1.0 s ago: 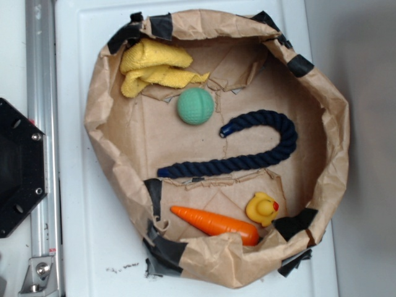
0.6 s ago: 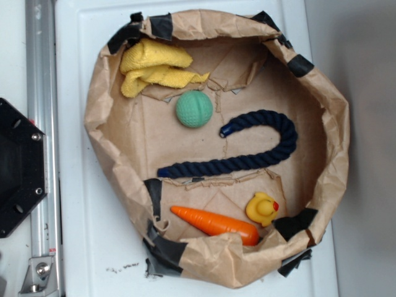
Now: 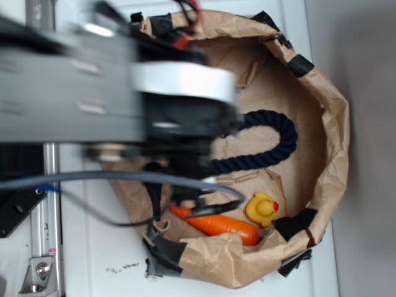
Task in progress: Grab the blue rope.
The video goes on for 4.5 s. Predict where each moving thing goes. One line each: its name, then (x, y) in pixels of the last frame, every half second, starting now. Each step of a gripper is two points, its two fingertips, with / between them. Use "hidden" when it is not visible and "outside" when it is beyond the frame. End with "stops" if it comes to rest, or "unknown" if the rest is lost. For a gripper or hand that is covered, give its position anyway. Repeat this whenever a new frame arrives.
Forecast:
yellow rubber duck: (262, 209) (262, 209) (268, 207) (271, 202) (272, 206) (265, 208) stops
black robot gripper: (189, 173)/(189, 99) (225, 172)/(225, 107) (259, 170)/(254, 111) (278, 167)/(267, 117) (272, 162)/(265, 129) (245, 165)/(243, 119) (238, 162)/(234, 111) (255, 165)/(236, 120) (267, 172)/(245, 130) (277, 174)/(263, 153)

